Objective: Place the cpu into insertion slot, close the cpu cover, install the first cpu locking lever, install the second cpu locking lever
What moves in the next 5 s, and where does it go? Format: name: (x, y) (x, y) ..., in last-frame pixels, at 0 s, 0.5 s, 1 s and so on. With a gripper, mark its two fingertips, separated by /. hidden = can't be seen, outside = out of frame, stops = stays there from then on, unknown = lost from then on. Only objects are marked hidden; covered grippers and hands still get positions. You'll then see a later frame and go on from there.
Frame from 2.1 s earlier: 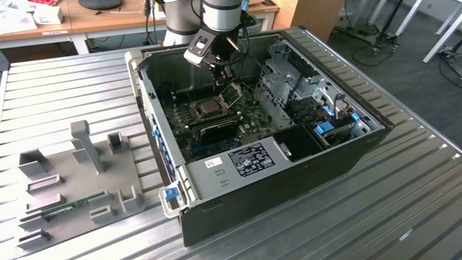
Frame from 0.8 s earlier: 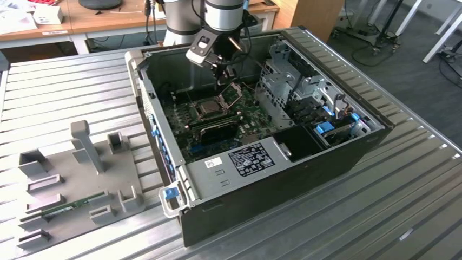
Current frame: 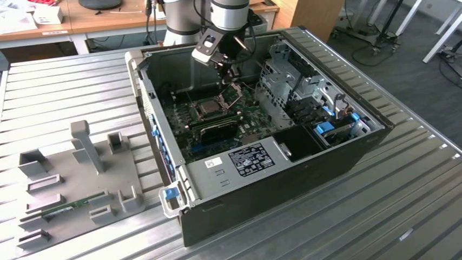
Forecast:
gripper: (224, 90)/(224, 90) (227, 89)/(227, 89) (229, 88)/(229, 88) (231, 88)/(230, 88) (231, 88)/(231, 88) (231, 88)/(231, 88) (231, 88)/(231, 88) (234, 87)/(234, 87) (237, 86)/(237, 86) (241, 85)/(241, 85) (244, 85)/(244, 85)

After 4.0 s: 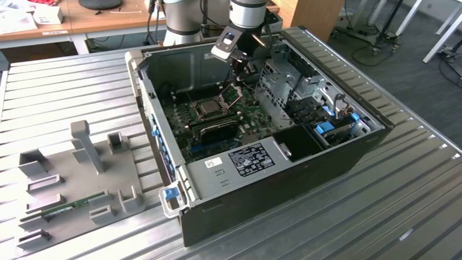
gripper: (237, 86)/(237, 86) (241, 85)/(241, 85) (244, 85)/(244, 85) (246, 84)/(246, 84) (246, 84)/(246, 84) (246, 85)/(246, 85) stops

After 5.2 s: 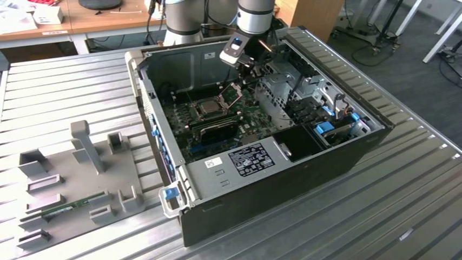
metal cpu socket cover: (230, 95) (229, 95) (228, 95) (227, 94) (226, 94) (223, 94) (220, 95) (218, 98) (215, 101) (212, 104) (210, 107)
gripper: (244, 88)/(244, 88) (244, 89)/(244, 89) (242, 89)/(242, 89) (239, 90)/(239, 90) (236, 91)/(235, 91) (232, 92)/(232, 92) (228, 93)/(228, 93) (226, 93)/(226, 93) stops

